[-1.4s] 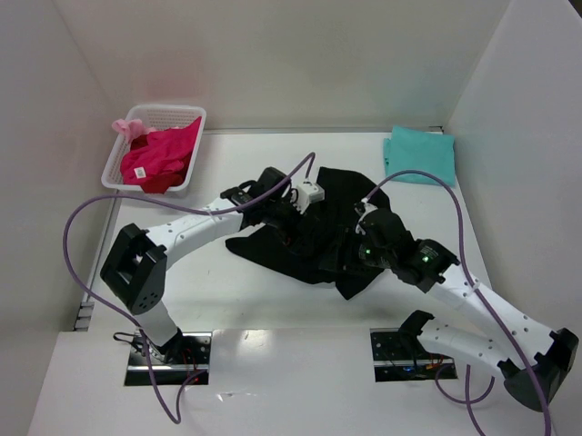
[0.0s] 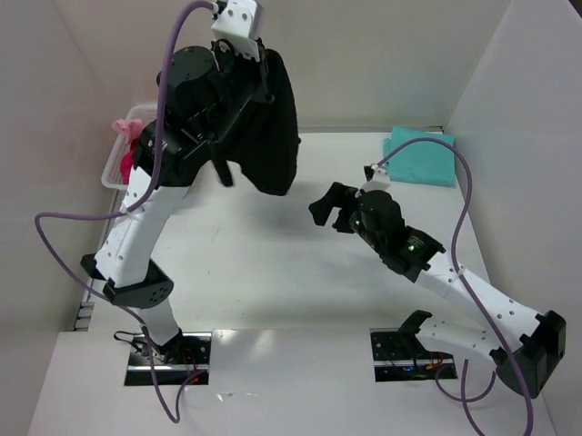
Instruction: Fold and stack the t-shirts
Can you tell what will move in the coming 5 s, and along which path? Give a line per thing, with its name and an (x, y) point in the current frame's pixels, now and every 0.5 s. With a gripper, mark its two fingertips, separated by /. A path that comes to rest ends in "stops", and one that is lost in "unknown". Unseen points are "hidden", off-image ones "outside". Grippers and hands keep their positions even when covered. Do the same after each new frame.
black t-shirt: (259, 129) (273, 146) (288, 164) (281, 160) (293, 161) (310, 169) (318, 178) (333, 195) (317, 196) (316, 205) (326, 226)
left gripper: (269, 102)/(264, 104) (278, 109)/(272, 110) (287, 116)/(281, 117) (287, 116)/(281, 117) (283, 116)/(277, 118) (274, 129)/(269, 131) (257, 144)/(253, 146) (241, 148)/(228, 152) (256, 173)/(248, 202) (274, 188)/(268, 226) (289, 193)/(280, 226)
right gripper: (317, 223)/(340, 230) (300, 200)/(319, 215) (282, 177)/(298, 200) (269, 171)/(283, 193) (300, 176)/(305, 183) (348, 179)/(351, 183) (367, 181)/(370, 185) (348, 183)/(351, 187) (353, 178)/(356, 181) (365, 191)/(369, 195) (365, 214)/(369, 217)

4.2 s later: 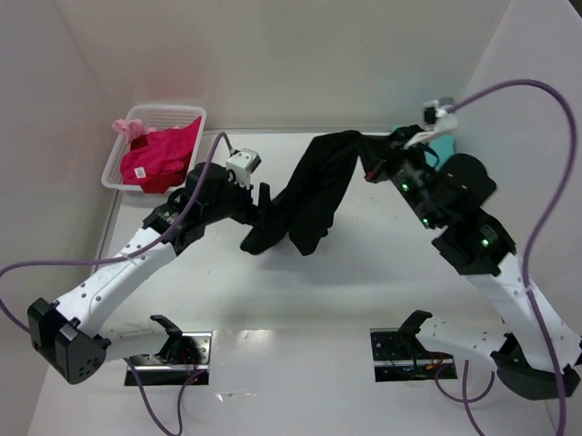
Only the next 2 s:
black t-shirt: (310, 193) (320, 213) (330, 234) (335, 243) (335, 243)
left gripper: (265, 185)/(260, 225) (280, 190)/(272, 226) (295, 195)/(285, 226) (306, 203)/(294, 229) (314, 213)/(302, 236)
right gripper: (366, 177)/(369, 181) (365, 200)/(369, 203) (365, 222)/(368, 226) (365, 233)/(368, 236) (365, 233)/(368, 236)

